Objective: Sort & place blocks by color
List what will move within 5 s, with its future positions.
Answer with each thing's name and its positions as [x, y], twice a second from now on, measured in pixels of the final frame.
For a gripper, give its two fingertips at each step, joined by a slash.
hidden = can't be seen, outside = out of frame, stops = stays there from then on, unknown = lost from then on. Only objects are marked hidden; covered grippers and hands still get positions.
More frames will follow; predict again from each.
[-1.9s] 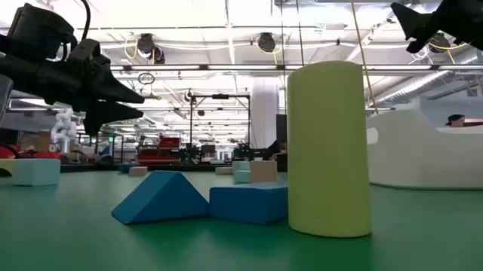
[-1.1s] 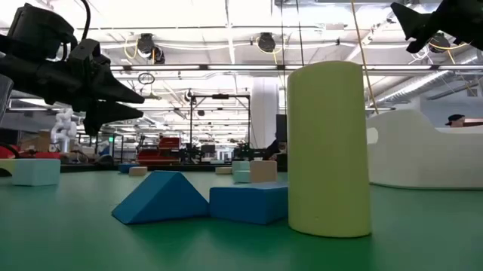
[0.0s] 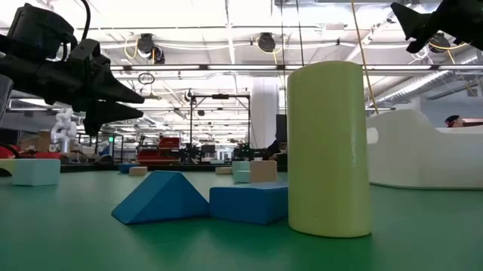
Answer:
robot's left gripper: [144, 113]/[144, 100] [144, 113]/[144, 100] [144, 113]/[144, 100] [144, 113]/[144, 100] [144, 113]/[144, 100] [149, 94]/[149, 79] [150, 66]/[149, 49] [157, 41]/[156, 24] [165, 42]/[168, 26] stops
robot's right gripper: outside/[387, 9] outside/[387, 9] [385, 5]/[367, 39] [378, 15]/[364, 50] [375, 20]/[363, 55] [373, 22]/[362, 57] [367, 22]/[358, 56] [346, 0]/[340, 33] [298, 7]/[300, 35] [253, 42]/[264, 63] [248, 102]/[265, 110]

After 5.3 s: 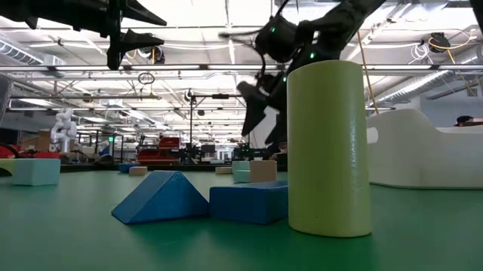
robot's left gripper: [166, 41]/[168, 24] [166, 39]/[168, 21] [166, 36]/[168, 19] [166, 36]/[168, 19] [166, 37]/[168, 19] [159, 69]/[164, 55] [163, 93]/[170, 81] [152, 108]/[162, 99] [123, 139]/[136, 134] [126, 160]/[155, 147] [130, 171]/[161, 158]
robot's right gripper: [247, 136]/[268, 143] [247, 151]/[264, 149] [250, 163]/[266, 161] [251, 178]/[263, 175] [254, 171]/[260, 170] [265, 102]/[271, 106] [324, 98]/[332, 100] [360, 132]/[374, 132] [334, 133]/[351, 136] [321, 111]/[336, 117] [328, 96]/[341, 101]

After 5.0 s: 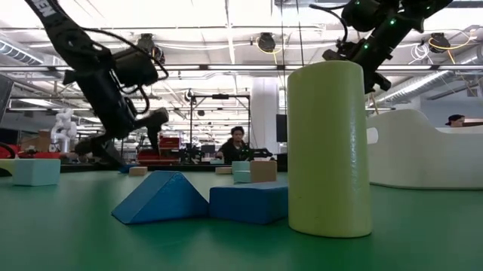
tan wooden plank block: [138, 171] [139, 171] [157, 152] [207, 97] [217, 87] [227, 77] [245, 75] [264, 74] hidden hidden [440, 106]
robot's left gripper: [130, 171]/[161, 158] [126, 174]/[148, 172] [154, 164]/[164, 161] [205, 96]/[212, 90] [214, 76]/[221, 73] [223, 82]/[229, 78] [224, 79]/[230, 76] [216, 80]/[237, 67] [193, 101]/[211, 100] [168, 127]/[186, 125] [142, 140]/[161, 140]
robot's right gripper: [328, 96]/[341, 101] [329, 96]/[341, 100] [323, 92]/[336, 99] [276, 49]/[283, 68] [246, 55]/[252, 76] [241, 63]/[247, 80] [243, 69]/[244, 72] [262, 80]/[264, 83] [306, 55]/[307, 58] [352, 81]/[355, 84] [399, 95]/[404, 101]

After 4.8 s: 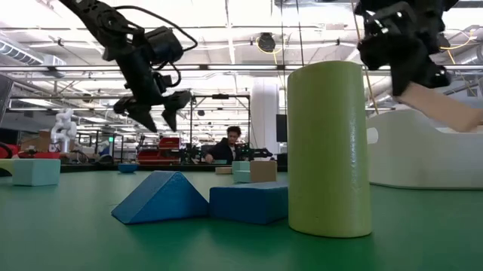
blue half-round block: [128, 168] [128, 168] [128, 168] [128, 168] [128, 168] [126, 168] [119, 168] [115, 169] [116, 169] [127, 162] [142, 153]
robot's left gripper: [157, 132]/[176, 131] [126, 147]/[147, 148] [116, 163]/[139, 165] [121, 167]/[142, 169] [120, 167]/[140, 169] [125, 171]/[142, 173] [132, 171]/[136, 172] [132, 149]/[141, 147] [130, 148]/[129, 151] [121, 165]/[116, 171] [118, 173]/[115, 178]
robot's right gripper: [399, 94]/[401, 97] [392, 92]/[400, 104] [391, 90]/[400, 105] [392, 90]/[400, 105] [383, 91]/[392, 105] [379, 90]/[387, 104] [379, 90]/[387, 104] [378, 89]/[386, 104] [378, 89]/[386, 104] [377, 89]/[384, 104] [367, 89]/[374, 102]

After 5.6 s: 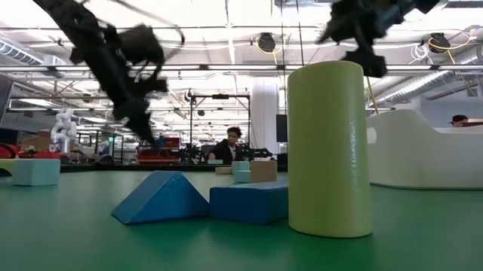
blue half-round block: [158, 142] [206, 71] [214, 64] [231, 69] [248, 69] [253, 70] hidden hidden hidden hidden hidden
robot's left gripper: [161, 144]/[161, 146] [210, 72]/[212, 72] [213, 76]/[214, 76] [228, 76]/[230, 76] [252, 77]/[256, 78] [249, 78]/[254, 79] [221, 108]/[230, 108] [163, 135]/[170, 140] [133, 141]/[146, 144] [114, 142]/[129, 143] [27, 106]/[34, 108]
robot's right gripper: [318, 44]/[328, 68] [260, 32]/[267, 59] [230, 49]/[236, 75] [228, 59]/[236, 84] [229, 64]/[237, 86] [233, 77]/[235, 82] [272, 78]/[275, 83] outside outside outside outside

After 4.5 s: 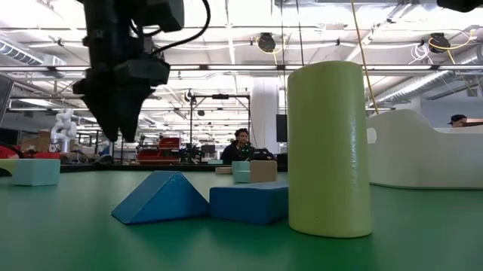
lime green arch block: [5, 168] [5, 168] [5, 168] [5, 168] [5, 168] [16, 153] [48, 99] hidden hidden hidden [23, 4]
robot's left gripper: [114, 142]/[129, 143] [27, 106]/[34, 108] outside/[4, 76] outside outside outside [58, 85]/[65, 73] outside outside outside [146, 42]/[154, 13]
robot's right gripper: outside outside outside outside/[430, 32] [386, 2]/[367, 43] [303, 6]/[301, 35] [276, 14]/[282, 34] [281, 29]/[287, 48] [291, 61]/[297, 78] [285, 34]/[288, 57] [289, 15]/[292, 47]

